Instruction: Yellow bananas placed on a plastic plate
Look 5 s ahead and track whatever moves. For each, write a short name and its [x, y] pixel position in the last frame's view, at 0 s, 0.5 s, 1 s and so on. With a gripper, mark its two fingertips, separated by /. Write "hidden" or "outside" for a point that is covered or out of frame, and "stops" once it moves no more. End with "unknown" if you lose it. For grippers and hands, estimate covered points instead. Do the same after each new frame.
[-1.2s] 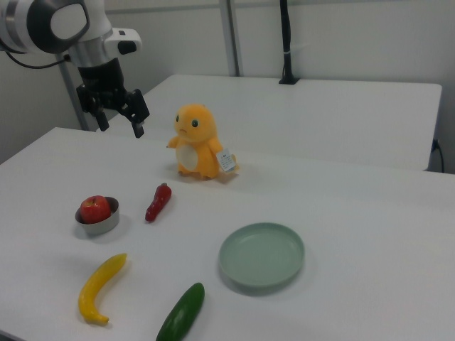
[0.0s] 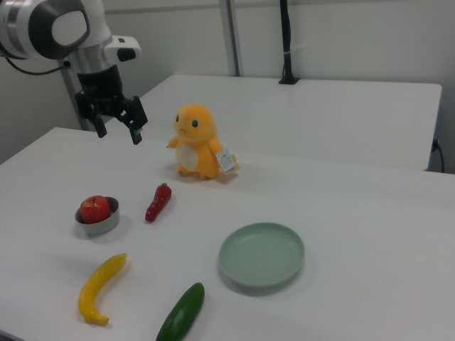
yellow banana: [99, 288] [99, 288] [99, 288] [99, 288] [99, 288] [99, 288] [99, 288] [99, 288] [99, 288] [97, 272] [96, 255]
gripper: [138, 143]/[106, 137] [137, 151]/[105, 145] [134, 159]/[102, 153] [133, 172]/[101, 166] [142, 182]/[111, 177] [139, 208]/[109, 203] [113, 250]/[80, 250] [106, 270]/[71, 271] [108, 280]/[75, 281] [101, 286]/[84, 287] [98, 283]/[88, 284]

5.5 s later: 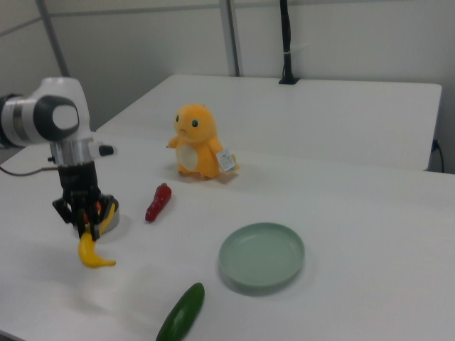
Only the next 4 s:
yellow banana: [95, 239] [100, 199] [148, 204] [196, 209] [228, 220] [240, 238] [248, 247] [250, 249] [250, 249]
gripper: [97, 240]/[86, 240] [103, 196]/[93, 195] [135, 192]/[125, 190] [197, 202]/[187, 200] [239, 224]/[229, 221] [243, 237]/[233, 234] [254, 238]/[224, 230] [249, 209]/[217, 201] [198, 163]/[167, 155]

